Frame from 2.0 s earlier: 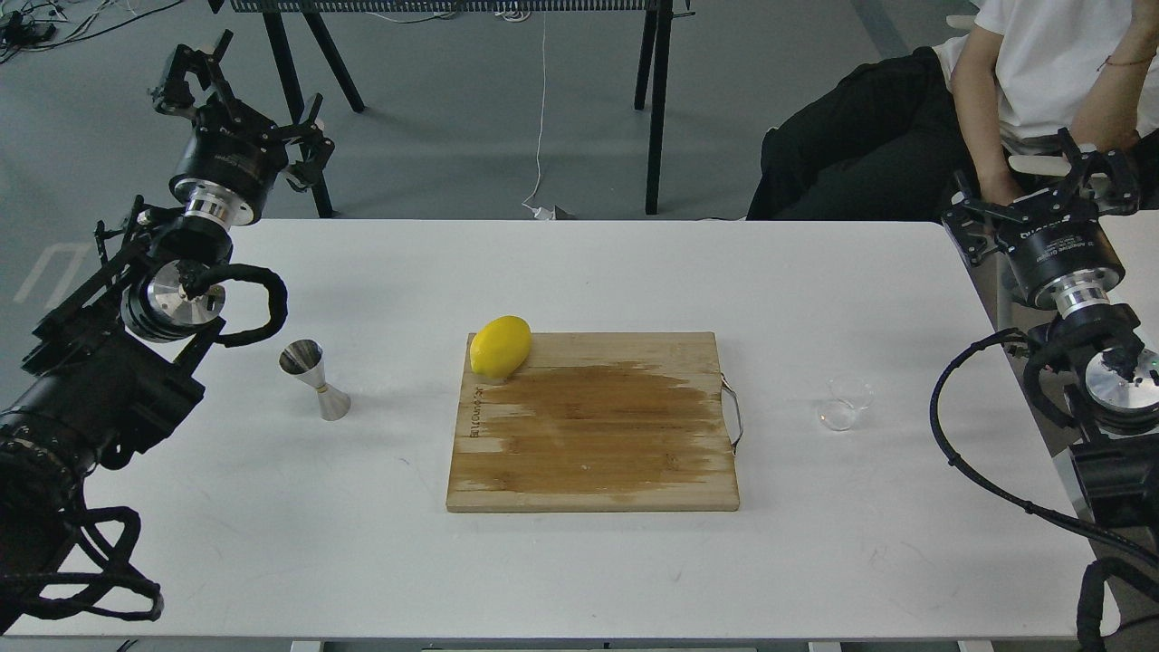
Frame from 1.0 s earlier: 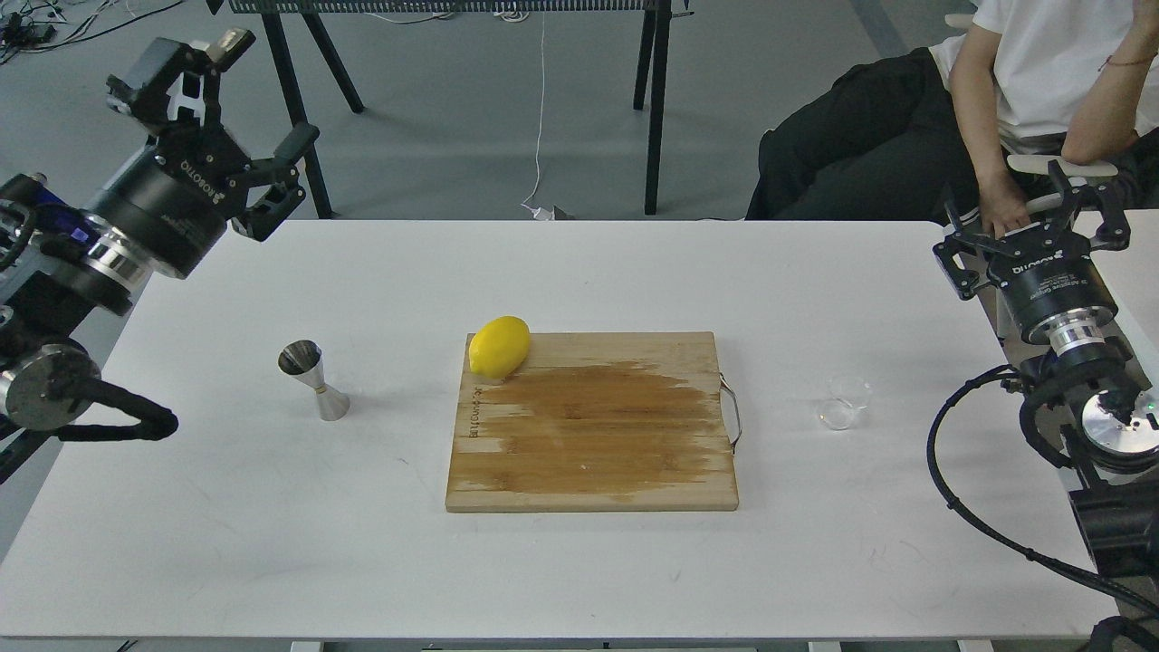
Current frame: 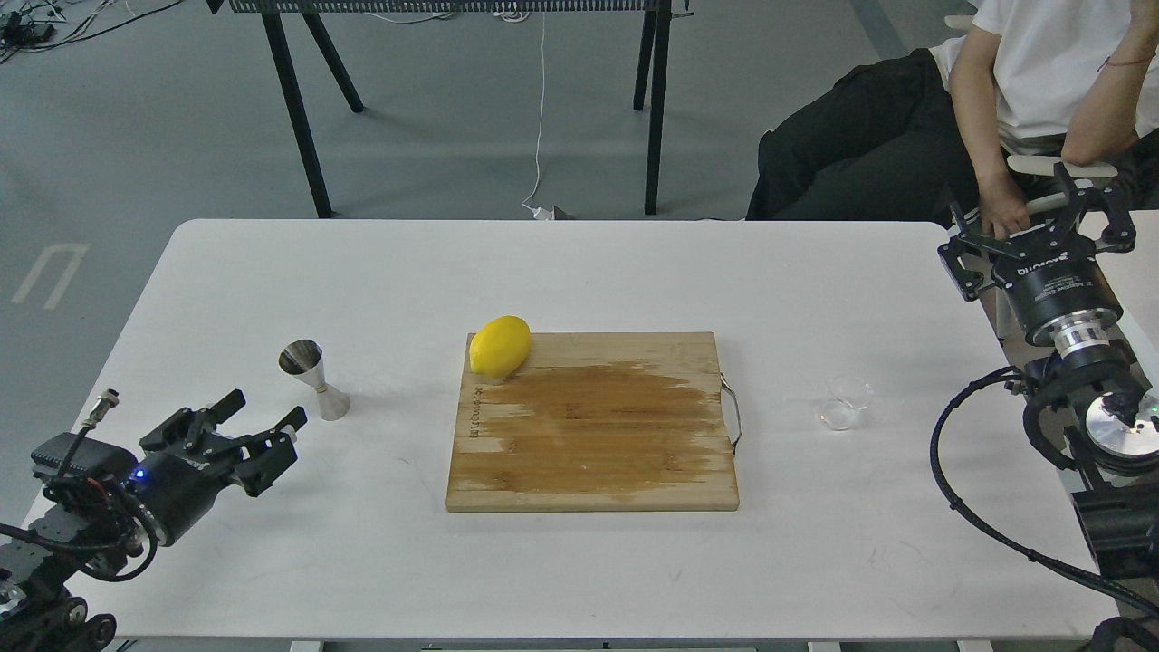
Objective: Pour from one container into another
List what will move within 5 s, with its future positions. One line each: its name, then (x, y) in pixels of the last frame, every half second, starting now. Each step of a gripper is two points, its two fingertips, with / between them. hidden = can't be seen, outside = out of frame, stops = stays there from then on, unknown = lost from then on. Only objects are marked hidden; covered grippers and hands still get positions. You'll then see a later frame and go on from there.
steel jigger: (315, 380) (315, 380) (315, 380) (319, 368) (428, 244) (602, 341) (583, 353) (590, 371) (605, 377) (608, 388) (608, 389)
robot's left gripper: (307, 418)/(251, 400) (338, 399)/(289, 383) (346, 377)/(325, 371) (339, 366)/(333, 364) (457, 247)/(452, 244) (629, 345)/(624, 342) (604, 360)/(599, 356) (611, 379)/(602, 373) (630, 385)/(610, 370) (636, 391)/(603, 366) (645, 399)/(607, 367)
robot's right gripper: (1058, 167)/(962, 202) (1068, 165)/(971, 201) (1068, 165)/(971, 201) (1068, 163)/(971, 199) (1086, 173)/(987, 208) (1123, 182)/(1020, 216) (1127, 190)/(1023, 223) stops

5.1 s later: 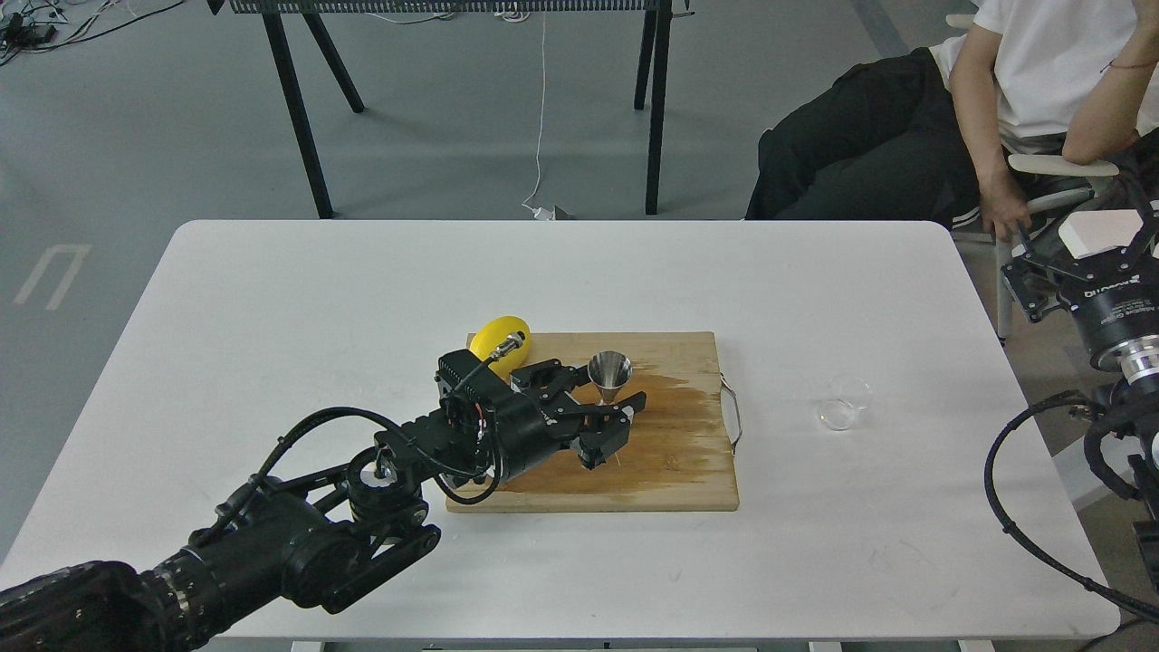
small clear glass cup: (842, 404) (842, 404) (842, 404) (842, 404) (842, 404) (842, 404) (842, 404) (843, 404) (847, 400) (845, 390) (791, 333)
robot's left gripper: (644, 404)/(607, 372) (576, 401)/(535, 365) (473, 417)/(427, 369) (376, 194)/(352, 228) (156, 69)/(244, 128) (149, 56)/(242, 113) (142, 52)/(236, 110) stops
robot's right gripper: (1133, 188)/(1029, 222) (1144, 190)/(1039, 225) outside/(1099, 231) outside/(1094, 266) (1067, 334)/(975, 351) (936, 419)/(863, 433) (898, 422)/(831, 433) (896, 402)/(833, 412) (868, 400)/(839, 404) (855, 398)/(833, 402) (795, 323)/(779, 332)

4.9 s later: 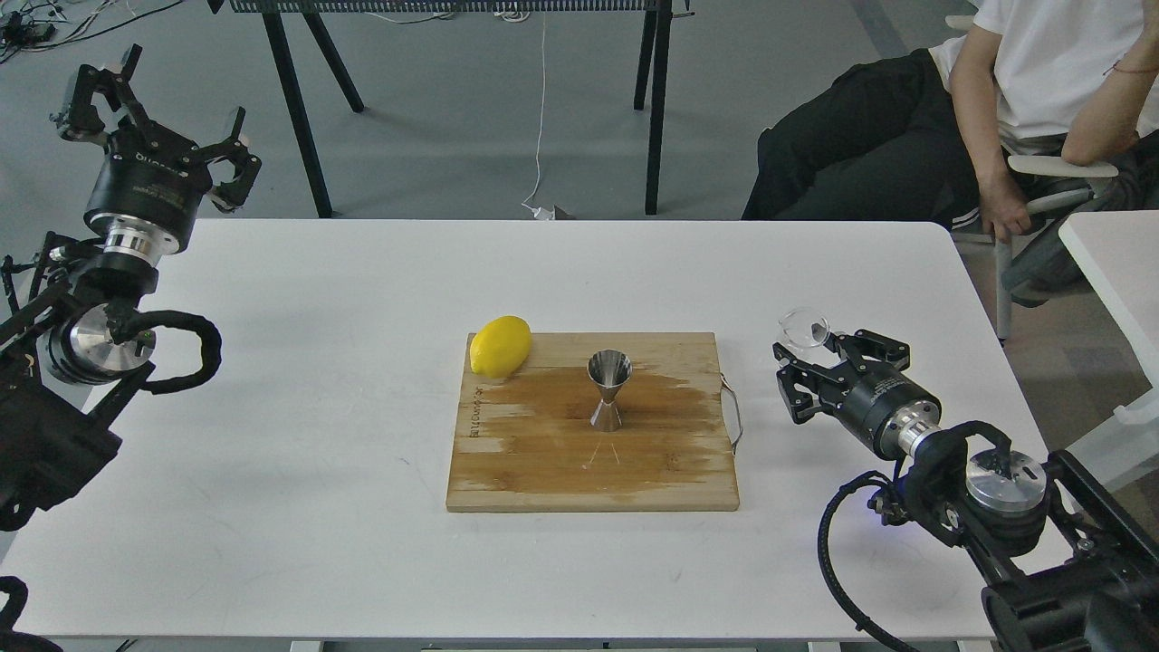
small clear glass cup: (804, 335) (681, 312) (652, 324) (645, 323) (637, 324) (628, 327) (619, 331) (616, 334) (615, 326) (614, 312) (616, 322)
robot's right gripper: (805, 332)/(789, 340) (695, 298)/(683, 314) (660, 304)/(653, 323) (658, 291)/(653, 308) (645, 295)/(644, 312) (633, 300)/(636, 316) (621, 304)/(626, 319) (615, 309)/(623, 321) (614, 304)/(623, 315) (607, 289)/(616, 296) (608, 303)/(619, 308)

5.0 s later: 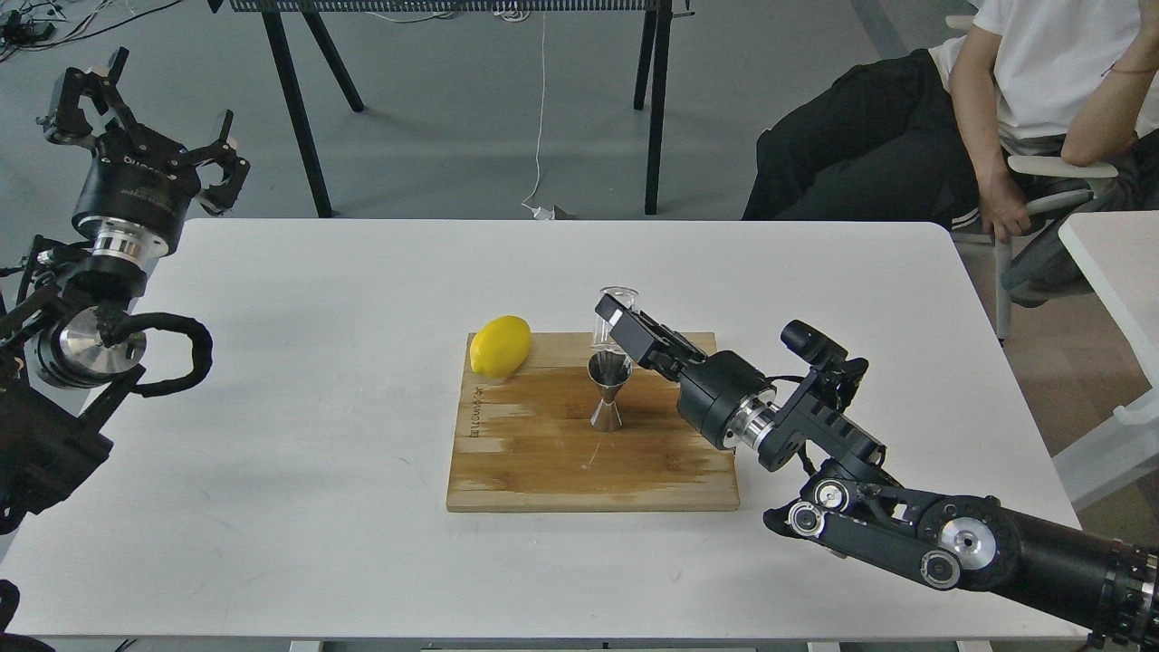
small clear glass cup: (616, 322) (643, 270) (776, 186) (867, 216) (889, 276) (877, 331) (862, 382) (851, 381) (840, 388) stops
robot's right gripper: (608, 303)/(619, 308) (645, 246)/(653, 256) (792, 155)/(784, 175) (902, 195)/(884, 212) (893, 279)/(873, 289) (883, 329)/(863, 335) (864, 384)/(846, 387) (859, 378)/(837, 381) (857, 384)/(822, 389) (868, 386)/(806, 396) (872, 351)/(806, 366)

